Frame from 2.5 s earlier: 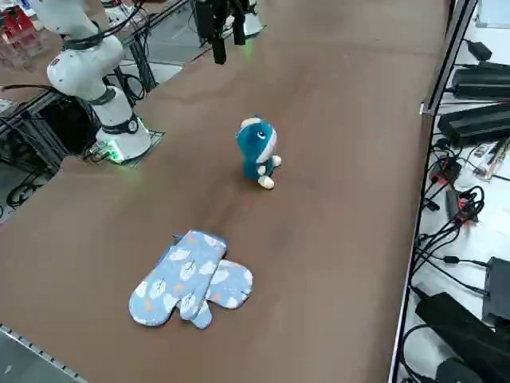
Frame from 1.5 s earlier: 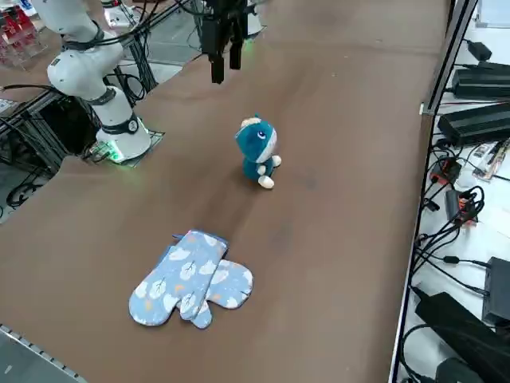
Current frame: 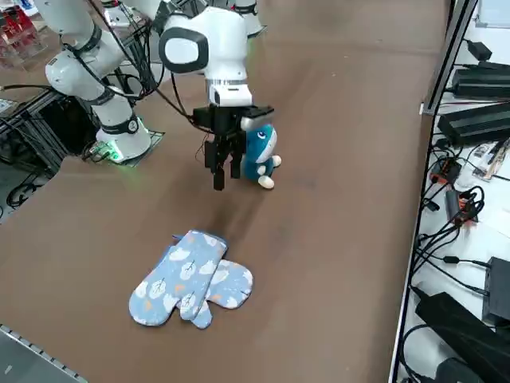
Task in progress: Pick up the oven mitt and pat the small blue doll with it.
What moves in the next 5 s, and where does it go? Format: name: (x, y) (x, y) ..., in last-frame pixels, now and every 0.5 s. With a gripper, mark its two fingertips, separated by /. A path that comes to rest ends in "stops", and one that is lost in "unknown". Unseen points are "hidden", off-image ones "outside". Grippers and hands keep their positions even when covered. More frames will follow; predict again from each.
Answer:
gripper: (218, 189)/(235, 179) (212, 212)/(229, 201) (212, 214)/(229, 204) (208, 219)/(227, 212) (205, 226)/(225, 222) (205, 234)/(222, 230) (200, 239)/(215, 235) (196, 242)/(209, 239) (196, 244)/(206, 242) (201, 244)/(202, 244) (206, 244)/(207, 244)

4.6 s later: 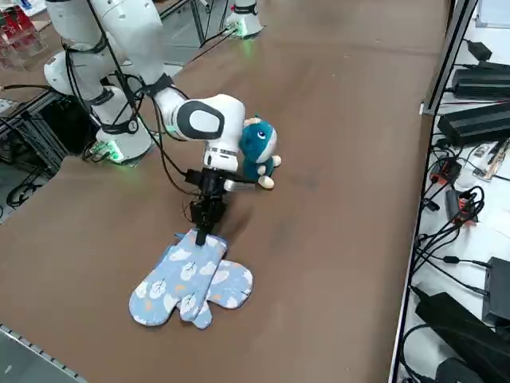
blue patterned oven mitt: (179, 278) (186, 273) (193, 268) (201, 237) (209, 193) (217, 160) (247, 148) (250, 153) (245, 163) (253, 159) (265, 150)
gripper: (202, 244)/(203, 244) (206, 243)/(207, 243) (199, 238)/(200, 238) (197, 216)/(198, 215) (197, 161)/(198, 161) (212, 136)/(213, 136) (241, 123)/(242, 122) (267, 121)/(268, 120) (254, 130)/(255, 130) (246, 118)/(247, 117) (271, 114)/(272, 113)

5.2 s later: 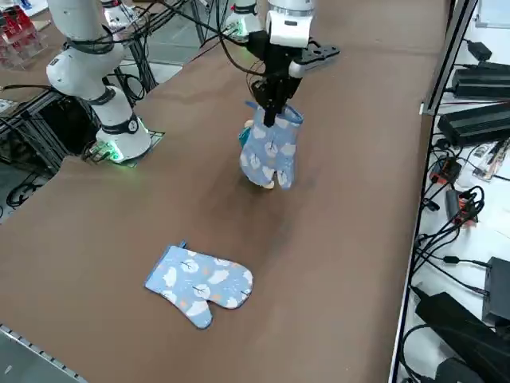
blue patterned oven mitt: (271, 146) (251, 152) (247, 156) (259, 157) (263, 160) (241, 173) (211, 195) (194, 226) (182, 260) (170, 294) (182, 286)
gripper: (271, 123)/(272, 123) (255, 133)/(256, 132) (249, 123)/(250, 122) (267, 120)/(268, 119) (262, 134)/(263, 134) (239, 148)/(240, 148) (209, 169)/(210, 169) (182, 214)/(182, 214) (160, 259)/(161, 258) (167, 271)/(167, 271) (194, 252)/(194, 252)

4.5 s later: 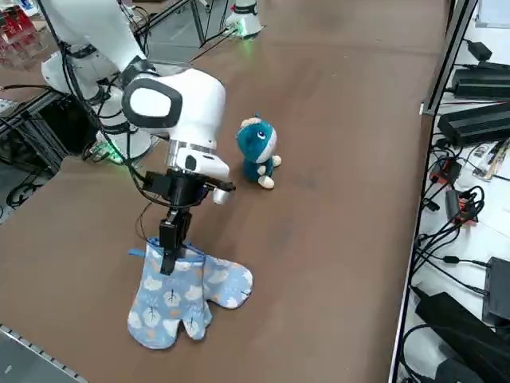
blue patterned oven mitt: (170, 294) (182, 286) (184, 287) stops
gripper: (167, 271)/(167, 271) (194, 252)/(194, 252) (198, 247)/(198, 246) (201, 248)/(203, 246) (213, 240)/(221, 230) (236, 211)/(245, 200) (252, 169)/(265, 157) (254, 118)/(272, 103) (251, 80)/(270, 60) (246, 59)/(265, 41) (241, 52)/(259, 34)

